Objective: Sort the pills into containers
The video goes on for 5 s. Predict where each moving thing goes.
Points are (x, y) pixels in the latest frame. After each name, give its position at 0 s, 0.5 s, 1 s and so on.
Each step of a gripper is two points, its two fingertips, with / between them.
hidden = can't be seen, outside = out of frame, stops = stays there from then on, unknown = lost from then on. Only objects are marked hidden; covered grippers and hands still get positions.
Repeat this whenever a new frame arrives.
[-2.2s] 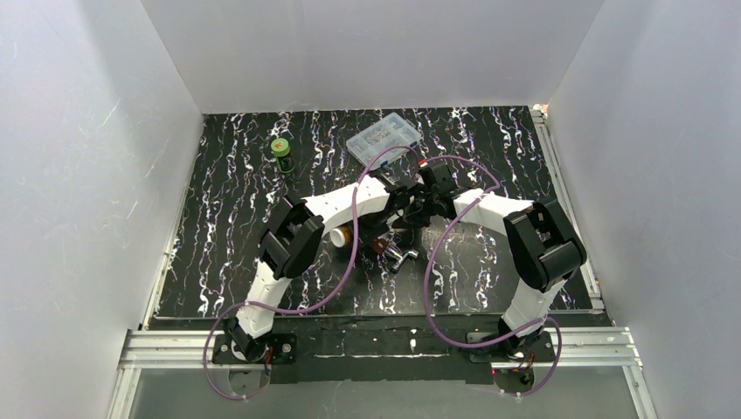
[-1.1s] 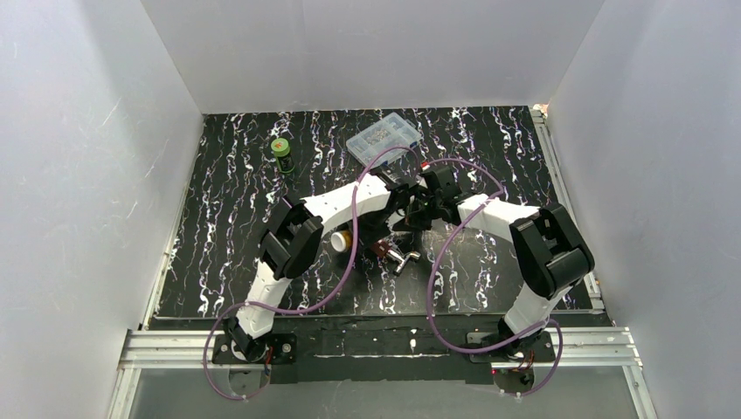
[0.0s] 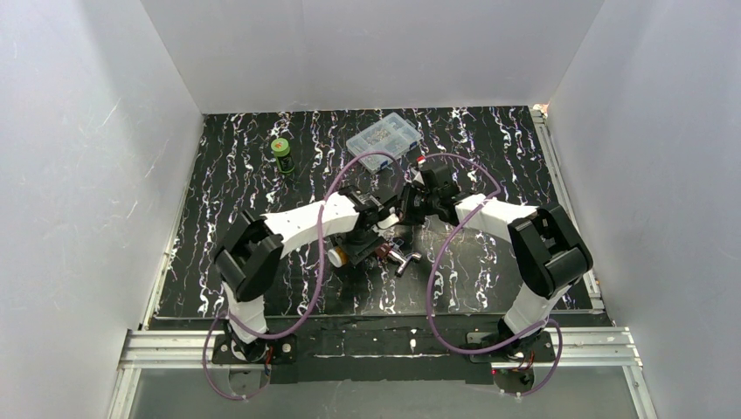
pill bottle with white cap: (345, 252) (349, 249) (346, 245) (345, 241) (345, 239) (346, 238) (346, 237) (346, 236) (348, 240) (348, 245) (345, 246)
left gripper: (355, 262)/(343, 243) (359, 258)/(348, 240) (359, 253)/(350, 235) (359, 249)/(352, 231) (359, 247)/(352, 228) (360, 246)/(353, 227) (361, 245)/(353, 227) (361, 246)/(353, 227) (362, 248)/(353, 230) (360, 253)/(350, 235) (354, 257)/(340, 240)
right gripper: (389, 221)/(394, 212) (393, 214)/(398, 204) (397, 212)/(402, 203) (400, 212)/(404, 203) (402, 213)/(405, 203) (403, 214)/(407, 205) (404, 215)/(408, 206) (405, 214)/(409, 205) (405, 215)/(409, 206) (400, 216)/(404, 207) (384, 214)/(389, 205)

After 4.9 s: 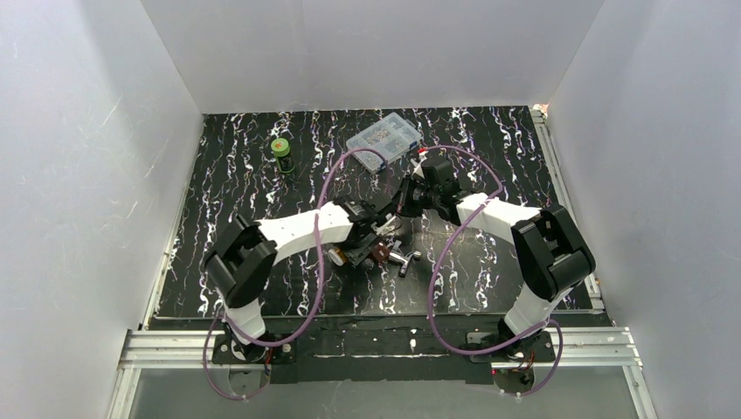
pill bottle with white cap: (345, 252) (346, 223) (353, 201) (353, 176) (370, 200) (357, 236) (350, 251) (352, 243) stops
left gripper: (354, 263)/(342, 244) (354, 238)/(337, 227) (364, 218)/(345, 207) (371, 195)/(349, 183) (381, 218)/(360, 205) (363, 248)/(347, 233) (357, 260)/(342, 244) (361, 253)/(347, 236) (358, 253)/(346, 236) (362, 249)/(352, 231) (364, 248)/(356, 230)
right gripper: (386, 214)/(390, 205) (381, 215)/(385, 207) (382, 211)/(386, 202) (385, 203)/(389, 195) (401, 192)/(405, 184) (406, 200)/(411, 192) (406, 208)/(411, 200) stops

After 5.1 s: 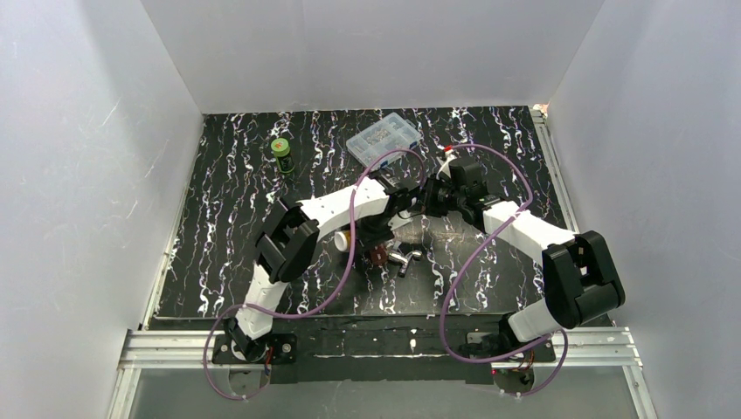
left gripper: (365, 248)/(357, 229) (366, 247)/(358, 229) (368, 247)/(360, 228) (368, 247)/(360, 228) (369, 249)/(362, 230) (369, 250)/(362, 231) (369, 250)/(362, 231) (364, 251)/(357, 233) (360, 254)/(352, 235) (353, 256)/(344, 236) (355, 245)/(340, 229)
right gripper: (410, 212)/(415, 204) (413, 216)/(417, 207) (416, 220)/(419, 211) (416, 223)/(419, 214) (417, 229)/(420, 220) (417, 231)/(420, 222) (417, 231)/(420, 222) (414, 228)/(417, 219) (409, 221)/(413, 212) (404, 217)/(409, 209) (403, 205)/(408, 197)

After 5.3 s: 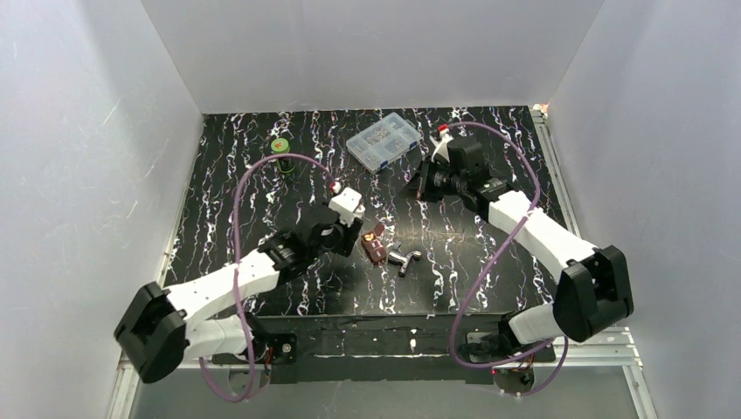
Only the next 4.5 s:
pill bottle with white cap: (353, 221) (363, 203) (363, 200) (365, 203) (364, 202) (360, 198) (356, 194) (355, 198) (360, 193) (363, 193)
left gripper: (359, 235)/(342, 223) (376, 220)/(352, 208) (378, 218)/(352, 205) (380, 221)/(354, 208) (380, 220)/(354, 207) (378, 216)/(350, 204) (375, 212)/(347, 201) (373, 215)/(345, 203) (377, 210)/(349, 199) (379, 210)/(351, 198)
right gripper: (403, 194)/(408, 186) (385, 181)/(390, 171) (378, 189)/(382, 178) (366, 189)/(371, 178) (362, 192)/(367, 181) (365, 199)/(369, 187) (367, 206)/(371, 193) (385, 192)/(389, 181) (400, 179)/(405, 168) (401, 172)/(406, 160)

